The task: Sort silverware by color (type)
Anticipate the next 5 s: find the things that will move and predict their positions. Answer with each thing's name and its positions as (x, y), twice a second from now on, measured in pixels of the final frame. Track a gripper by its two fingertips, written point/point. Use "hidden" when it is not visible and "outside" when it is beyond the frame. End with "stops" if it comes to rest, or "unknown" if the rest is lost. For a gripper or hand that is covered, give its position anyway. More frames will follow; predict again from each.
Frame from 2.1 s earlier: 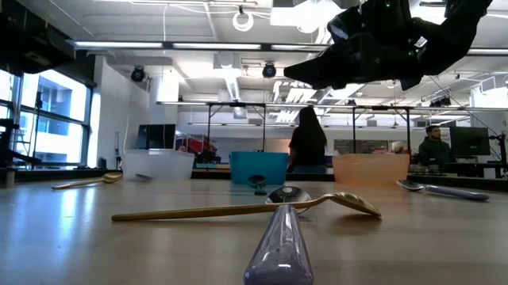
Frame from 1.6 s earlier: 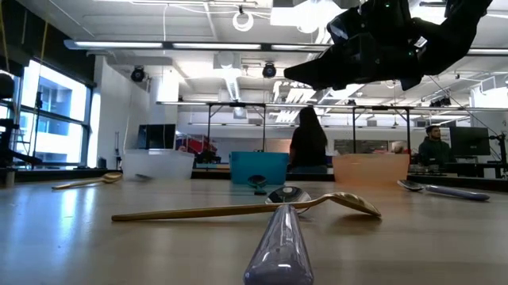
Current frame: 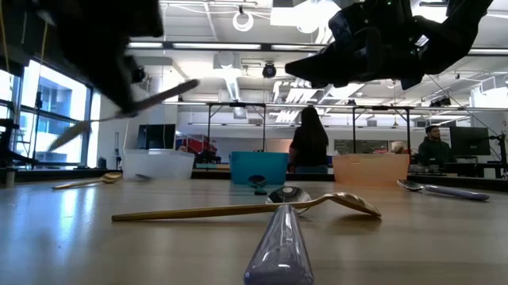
purple-handled spoon: (123, 114) (217, 105) (225, 74) (234, 71) (238, 68) (240, 66) (267, 72) (332, 118) hidden hidden hidden
robot's left gripper: (132, 113)/(131, 111) (220, 103)/(220, 103) (227, 71)/(227, 70) (237, 66)/(237, 64) (238, 63)/(237, 62) (238, 63)/(237, 61) (238, 70)/(237, 59) (239, 75)/(238, 64) (239, 72)/(237, 61) (238, 72)/(237, 61) (236, 74)/(234, 63)
robot's right gripper: (286, 68)/(286, 68) (283, 73)/(283, 73) (281, 76)/(282, 77) (257, 70)/(258, 79) (230, 68)/(232, 80) (226, 71)/(226, 72) (251, 72)/(251, 73) (345, 136)/(346, 136) (367, 164)/(368, 164) (372, 176)/(373, 176) (362, 150)/(366, 150)

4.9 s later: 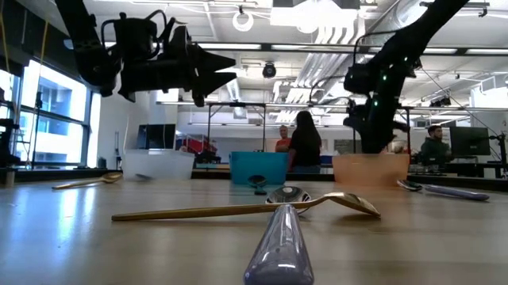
gold spoon: (254, 208) (254, 208) (254, 208) (254, 208) (258, 208) (283, 207) (313, 190) (324, 155) (278, 95) hidden hidden
purple-handled spoon: (282, 237) (282, 237) (282, 237) (282, 237) (283, 237) (301, 236) (337, 235) (372, 235) stops
robot's left gripper: (236, 74)/(235, 63) (236, 81)/(235, 78) (239, 92)/(239, 92) (240, 101)/(240, 101) (239, 107)/(239, 107) (238, 110)/(238, 110) (238, 110)/(238, 110) (238, 106)/(238, 106) (214, 87)/(214, 87) (206, 87)/(206, 87) (206, 87)/(206, 87)
robot's right gripper: (365, 159)/(370, 159) (324, 121)/(324, 121) (299, 91)/(299, 91) (335, 124)/(327, 137) (326, 187)/(312, 190) (365, 209)/(351, 208) (372, 214)/(368, 214) (355, 154)/(355, 155) (285, 109)/(285, 110) (271, 141)/(271, 141) (262, 156)/(262, 156)

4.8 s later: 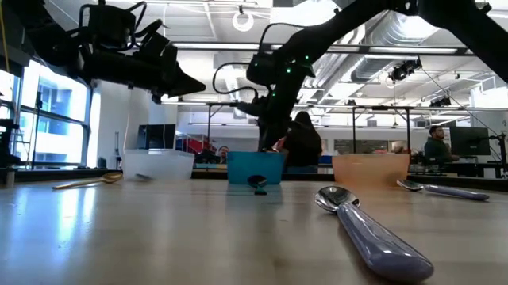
black spoon: (258, 184) (258, 184) (258, 184) (258, 184) (258, 184) (258, 184) (258, 184) (252, 178) (241, 168) (211, 156) (177, 142)
robot's left gripper: (206, 87)/(206, 87) (206, 88)/(206, 88) (206, 91)/(206, 91) (206, 105)/(206, 105) (230, 133)/(230, 133) (246, 175)/(253, 171) (248, 178)/(257, 173) (258, 186)/(262, 182) (263, 160)/(263, 160) (220, 105)/(220, 105) (182, 109)/(182, 109)
robot's right gripper: (262, 152)/(262, 152) (261, 161)/(263, 161) (260, 134)/(261, 135) (271, 113)/(271, 113) (304, 113)/(304, 113) stops

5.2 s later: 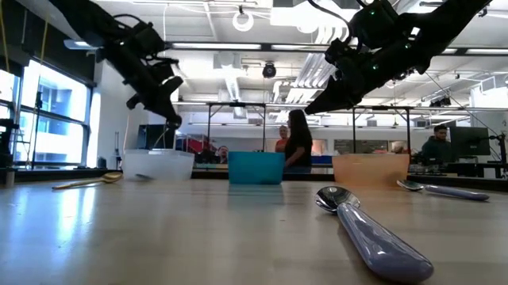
black spoon: (163, 137) (159, 151) (156, 165) (154, 169) (152, 174) stops
purple-handled spoon: (444, 190) (444, 190) (444, 190) (444, 190) (444, 190) (444, 190) (444, 190) (444, 190) (447, 190) (441, 181) (410, 152)
robot's left gripper: (177, 119)/(177, 119) (183, 127)/(183, 127) (179, 130)/(179, 130) (180, 149)/(180, 149) (181, 142)/(184, 143) (201, 111)/(202, 111) (206, 110)/(206, 110) (199, 123)/(199, 123) stops
robot's right gripper: (305, 112)/(305, 112) (305, 112)/(305, 112) (305, 112)/(305, 112) (305, 112)/(305, 112) (305, 112)/(305, 112) (305, 112)/(305, 112) (305, 107)/(305, 107) (369, 140)/(377, 140) (424, 188)/(438, 188) (433, 198)/(439, 198) (396, 163)/(397, 163)

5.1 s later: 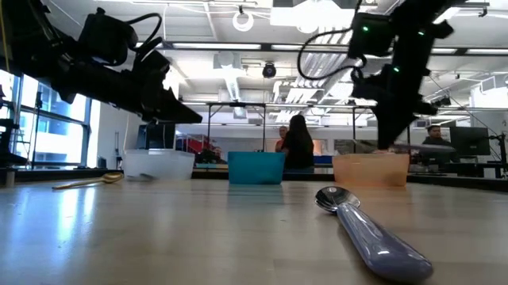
purple-handled spoon: (403, 146) (386, 159) (378, 172) (380, 180) stops
gold spoon: (89, 181) (89, 181) (89, 181) (89, 181) (89, 181) (89, 181) (89, 181) (87, 182) (83, 183) (144, 150) (221, 109)
robot's left gripper: (201, 119)/(201, 119) (202, 119)/(202, 119) (202, 119)/(202, 119) (201, 121)/(201, 121) (199, 116)/(199, 116) (144, 128)/(145, 128) (89, 164)/(104, 164) (98, 178)/(111, 176) (98, 185)/(103, 184) (151, 147)/(151, 147) (248, 87)/(248, 87)
robot's right gripper: (383, 150)/(384, 150) (356, 128)/(356, 128) (357, 169)/(357, 169) (348, 154)/(353, 154) (329, 121)/(329, 121) (329, 94)/(329, 94) stops

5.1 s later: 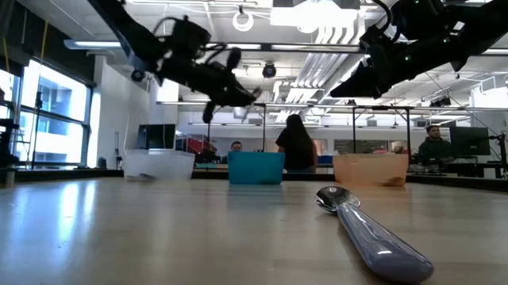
purple-handled spoon: (373, 236) (373, 236) (373, 236) (373, 236) (373, 236) (373, 236) (373, 236) (373, 236) (373, 236) (373, 236) (319, 218)
gold spoon: (237, 101) (255, 144) (248, 150) hidden hidden hidden hidden hidden hidden hidden hidden
robot's left gripper: (255, 99)/(255, 99) (259, 137)/(259, 137) (253, 147)/(253, 147) (250, 154)/(250, 153) (247, 141)/(249, 140) (230, 124)/(230, 124) (208, 118)/(208, 118) (200, 128)/(200, 128) stops
robot's right gripper: (331, 95)/(331, 95) (330, 94)/(330, 94) (330, 93)/(330, 93) (330, 93)/(330, 93) (330, 94)/(330, 94) (330, 93)/(330, 93) (321, 78)/(321, 78) (352, 96)/(329, 103) (380, 142)/(336, 149) (369, 221)/(328, 216) (342, 223)/(328, 223)

